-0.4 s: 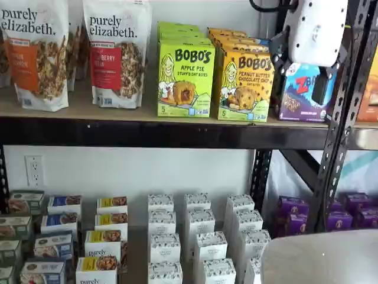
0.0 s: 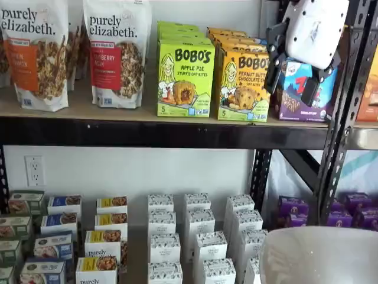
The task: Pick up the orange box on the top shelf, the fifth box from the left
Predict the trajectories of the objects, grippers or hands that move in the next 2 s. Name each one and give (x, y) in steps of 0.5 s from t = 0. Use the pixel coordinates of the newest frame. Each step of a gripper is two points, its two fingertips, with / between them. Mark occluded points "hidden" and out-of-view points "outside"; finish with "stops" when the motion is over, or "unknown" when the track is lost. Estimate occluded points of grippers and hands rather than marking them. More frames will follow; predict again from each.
robot gripper: (269, 91)/(307, 104) (273, 94)/(312, 103) (276, 95)/(319, 99) (270, 85)/(309, 89) (263, 76)/(299, 79)

